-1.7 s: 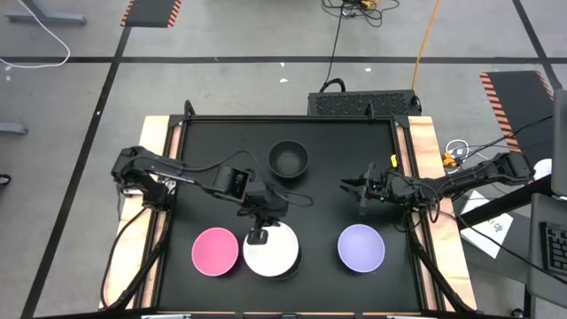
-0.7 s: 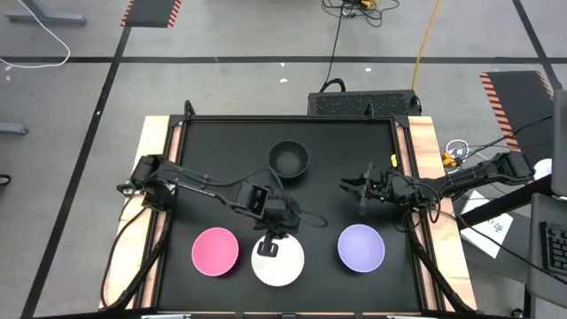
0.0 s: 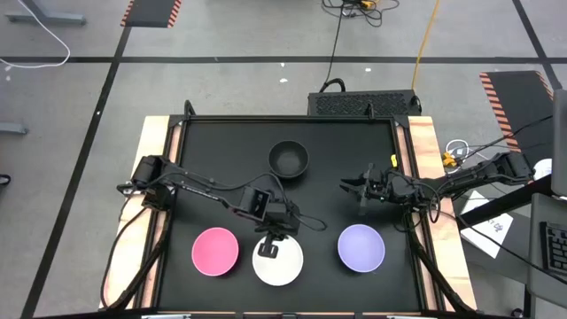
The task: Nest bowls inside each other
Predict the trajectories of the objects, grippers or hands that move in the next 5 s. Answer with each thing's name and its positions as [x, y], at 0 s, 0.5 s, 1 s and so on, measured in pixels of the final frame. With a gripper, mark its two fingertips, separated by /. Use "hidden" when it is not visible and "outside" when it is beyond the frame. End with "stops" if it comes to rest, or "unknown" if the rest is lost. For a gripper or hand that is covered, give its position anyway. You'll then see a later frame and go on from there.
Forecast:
left gripper: [289, 235]/[288, 238] [288, 235]/[287, 238] [285, 237]/[284, 240] [285, 240]/[284, 244] [287, 242]/[286, 245] [286, 242]/[286, 245] [286, 242]/[285, 245] [284, 242]/[283, 245] stops

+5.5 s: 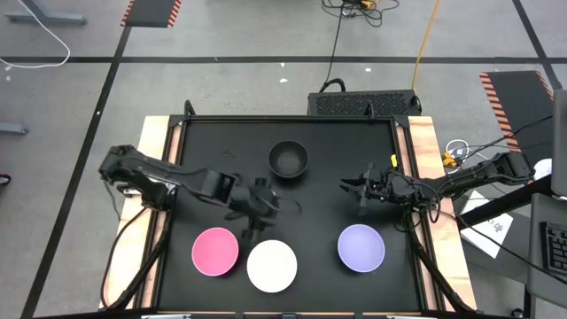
left gripper: [278, 210]/[274, 225] [272, 207]/[267, 222] [262, 204]/[257, 218] [249, 199]/[246, 214] [237, 194]/[234, 209] [230, 195]/[227, 210] [228, 197]/[224, 211] [219, 190]/[215, 204] [220, 195]/[215, 208] [221, 200]/[215, 213] [225, 200]/[221, 211]

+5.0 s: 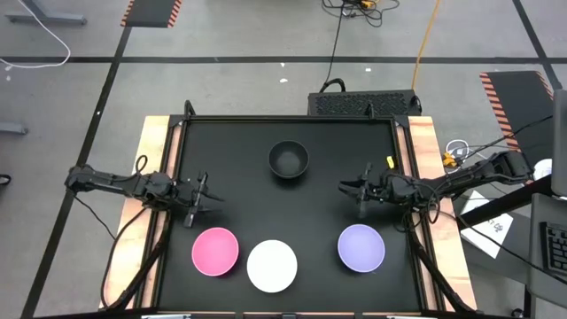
right gripper: [339, 182]/[338, 188] [341, 165]/[338, 169] [328, 156]/[325, 163] [312, 152]/[311, 159] [309, 146]/[308, 152] [306, 136]/[305, 142] [310, 141]/[307, 146] [304, 140]/[301, 146] [303, 139]/[300, 145] [304, 138]/[300, 144] [302, 142]/[298, 149]

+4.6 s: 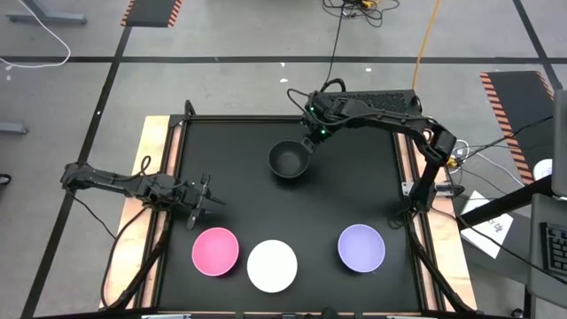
black bowl: [289, 159] [289, 159] [289, 160] [293, 164] [285, 164] [289, 169] [297, 175] [306, 181] [313, 186] [318, 196] [326, 196]
right gripper: [304, 138]/[300, 144] [302, 144]/[298, 150] [301, 145]/[299, 150] [303, 147]/[301, 150] [294, 146]/[292, 149] [297, 149]/[296, 152] [305, 153]/[304, 156] [312, 158]/[311, 160] [320, 163]/[319, 166] [325, 174]/[325, 176] [334, 174]/[334, 176]

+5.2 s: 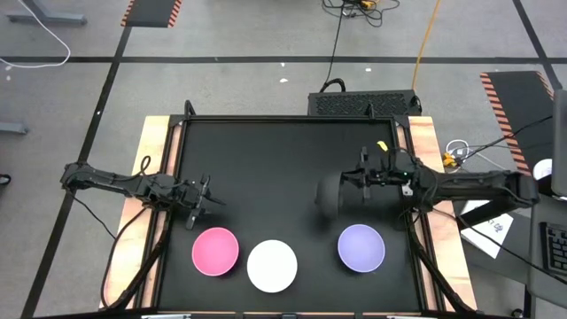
black bowl: [330, 196] [336, 200] [340, 215] [334, 231] [316, 238] [299, 244] [289, 252] [283, 253] [279, 250] [275, 246] [274, 249]
right gripper: [338, 174]/[338, 176] [344, 177]/[344, 180] [345, 191]/[346, 194] [336, 205]/[337, 208] [316, 211]/[317, 213] [296, 217]/[297, 218] [282, 225]/[283, 227] [274, 225]/[276, 228] stops

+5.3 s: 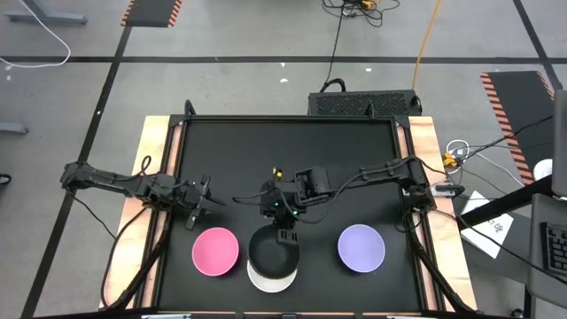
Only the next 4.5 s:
white bowl: [272, 266] [272, 266] [272, 265] [275, 259] [277, 253] [279, 247] [279, 237] [281, 241] [283, 243] [285, 244]
black bowl: [274, 252] [274, 253] [275, 254] [276, 251] [278, 248] [279, 245] [279, 236] [281, 240] [284, 242] [285, 243]
right gripper: [273, 224]/[274, 228] [274, 227]/[275, 230] [276, 228]/[276, 232] [277, 226]/[277, 230] [279, 225]/[279, 228] [280, 222]/[280, 225] [280, 214]/[280, 217] [281, 218]/[281, 222] [284, 220]/[284, 223] [284, 220]/[284, 227]

